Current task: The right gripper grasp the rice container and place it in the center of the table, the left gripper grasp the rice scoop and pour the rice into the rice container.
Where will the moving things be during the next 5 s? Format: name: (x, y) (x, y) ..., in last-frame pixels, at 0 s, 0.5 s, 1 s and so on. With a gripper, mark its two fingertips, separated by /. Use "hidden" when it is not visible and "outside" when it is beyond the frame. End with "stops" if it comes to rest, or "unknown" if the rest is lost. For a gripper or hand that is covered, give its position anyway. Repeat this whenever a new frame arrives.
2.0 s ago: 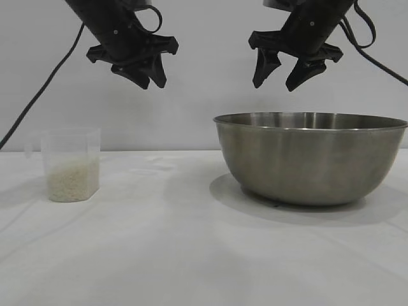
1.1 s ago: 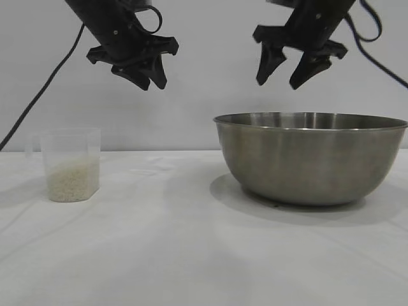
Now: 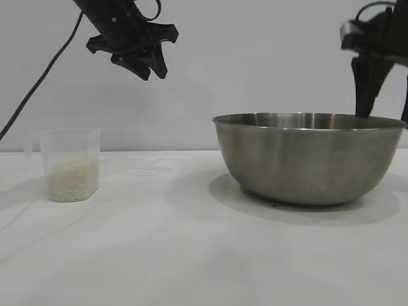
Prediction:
stainless steel bowl: (310, 157) (305, 157) (273, 160) (264, 160) (261, 159) stops
left gripper: (146, 80)/(163, 78) (145, 80)/(162, 79) (145, 80)/(162, 79) (145, 81)/(162, 80) (145, 83)/(162, 82) (129, 74)/(147, 73) (102, 58)/(122, 58) (49, 42)/(73, 42) (14, 64)/(34, 75) (21, 92)/(25, 130) (27, 120)/(24, 149)
right gripper: (362, 117)/(405, 124) (377, 139)/(391, 140) (344, 142)/(354, 142) (317, 135)/(356, 143) (329, 76)/(378, 88) outside outside outside outside outside outside

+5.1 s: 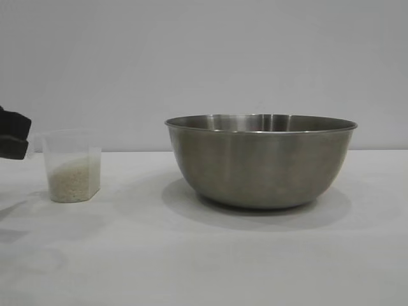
clear plastic measuring cup: (70, 164) (70, 164) (73, 165) (75, 165) (77, 165) (111, 132) (145, 98) (178, 65) (205, 71) (214, 98) (214, 82)
left gripper: (28, 125)/(24, 152) (23, 166)/(18, 188) (35, 164)/(34, 176) (47, 163)/(50, 165) (59, 162)/(66, 153) (99, 117)/(106, 112) (139, 72)/(146, 72) (179, 27)/(186, 31) (233, 31)/(231, 40) (255, 61)/(250, 69) (252, 51)/(247, 59)

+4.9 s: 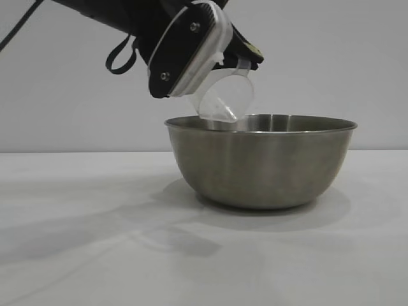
clear plastic measuring cup: (220, 92) (185, 32) (140, 69) (108, 117) (106, 141) (108, 157) (110, 163) stops
left gripper: (262, 59)/(256, 66) (200, 13)/(198, 21) (137, 52)/(141, 54) (98, 99)/(106, 98) (100, 123)/(107, 124) (93, 138)/(103, 143) (71, 142)/(85, 155) (50, 139)/(67, 161) outside outside outside

